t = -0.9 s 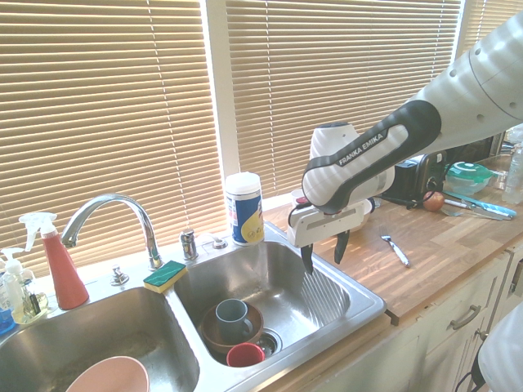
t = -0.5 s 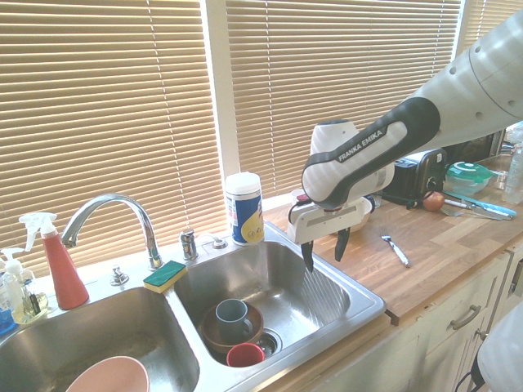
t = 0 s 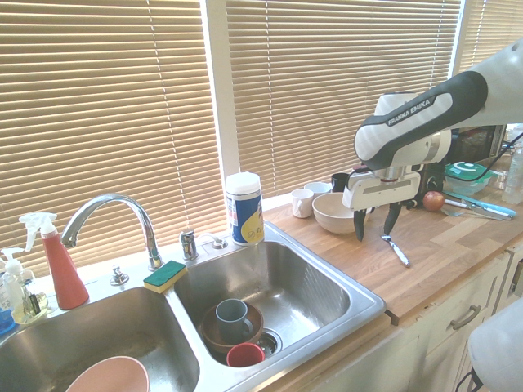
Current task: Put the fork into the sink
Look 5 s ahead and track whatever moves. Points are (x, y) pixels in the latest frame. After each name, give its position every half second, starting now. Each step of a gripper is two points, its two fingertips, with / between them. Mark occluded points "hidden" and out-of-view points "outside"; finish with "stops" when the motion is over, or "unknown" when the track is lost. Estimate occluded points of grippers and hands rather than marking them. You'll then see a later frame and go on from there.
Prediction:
silver fork: (396, 251) (396, 251) (396, 251) (396, 251) (396, 251) (396, 251) (405, 246) (371, 199) (293, 220) (262, 263) (257, 296)
robot gripper: (360, 241)/(387, 234) (385, 252)/(410, 244) (391, 260)/(416, 253) (390, 260)/(414, 255) (391, 260)/(408, 257) (398, 259)/(407, 257) (407, 253)/(415, 252) (374, 214)/(382, 210) (299, 231)/(306, 227) (266, 271)/(273, 268) (260, 304)/(267, 301)

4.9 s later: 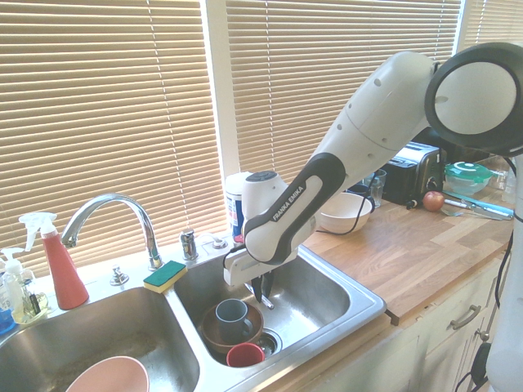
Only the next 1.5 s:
silver fork: (257, 293) (263, 314) (270, 328) (268, 334)
robot gripper: (259, 301)/(266, 298) (267, 322)/(273, 319) (272, 334)/(278, 330) (268, 335)/(277, 330)

